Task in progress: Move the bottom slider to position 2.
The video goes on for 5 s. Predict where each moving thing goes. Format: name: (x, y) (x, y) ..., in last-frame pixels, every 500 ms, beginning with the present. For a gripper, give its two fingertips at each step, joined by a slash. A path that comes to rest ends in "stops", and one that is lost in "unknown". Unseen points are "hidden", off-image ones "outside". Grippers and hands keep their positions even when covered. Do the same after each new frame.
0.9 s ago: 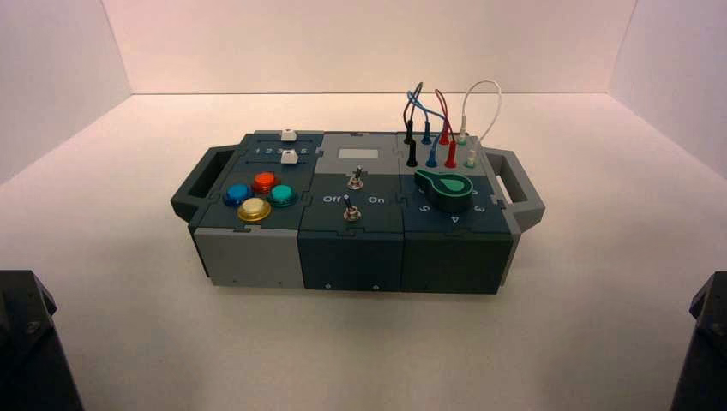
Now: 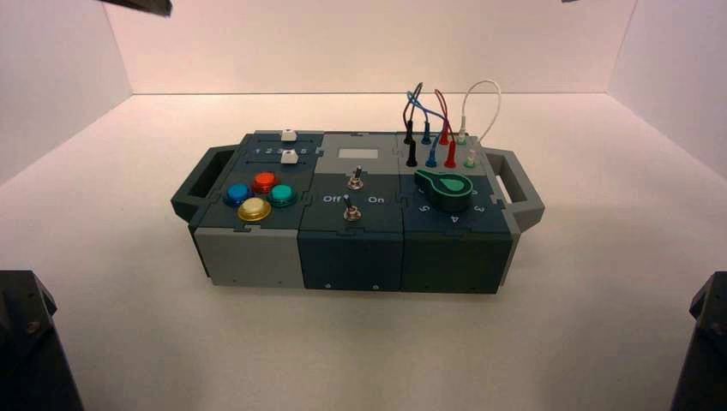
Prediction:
robot's left gripper: outside (177, 35)/(177, 35) (187, 64)/(187, 64) (190, 67)/(191, 67) (169, 71)/(169, 72) (152, 68)/(152, 68) (146, 63)/(146, 63) stops
robot's right gripper: outside (568, 8)/(568, 8) (522, 26)/(522, 26) (455, 40)/(456, 40) (386, 78)/(387, 78) (326, 121)/(326, 121) (316, 142)/(317, 142) (310, 142)/(311, 142) (300, 142)/(300, 142) (306, 150)/(306, 150) (300, 158)/(300, 158)

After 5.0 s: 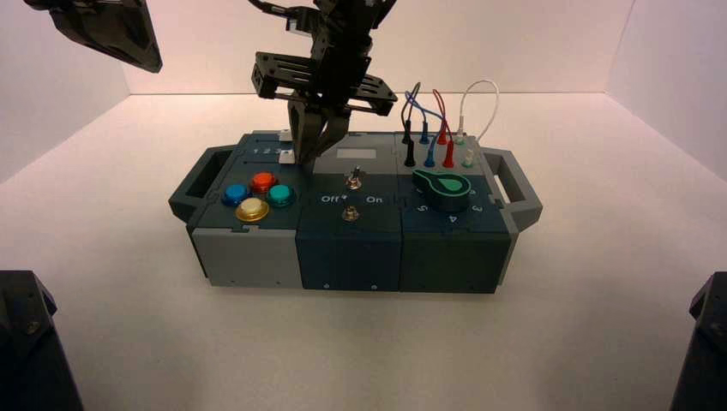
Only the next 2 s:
white slider knob: (287, 157) (282, 157) (268, 157) (264, 157) (261, 157)
robot's right gripper: (300, 158)/(300, 158) (293, 156)/(293, 156) (279, 156)/(279, 156) (275, 157)/(276, 157) (273, 156)/(274, 156)

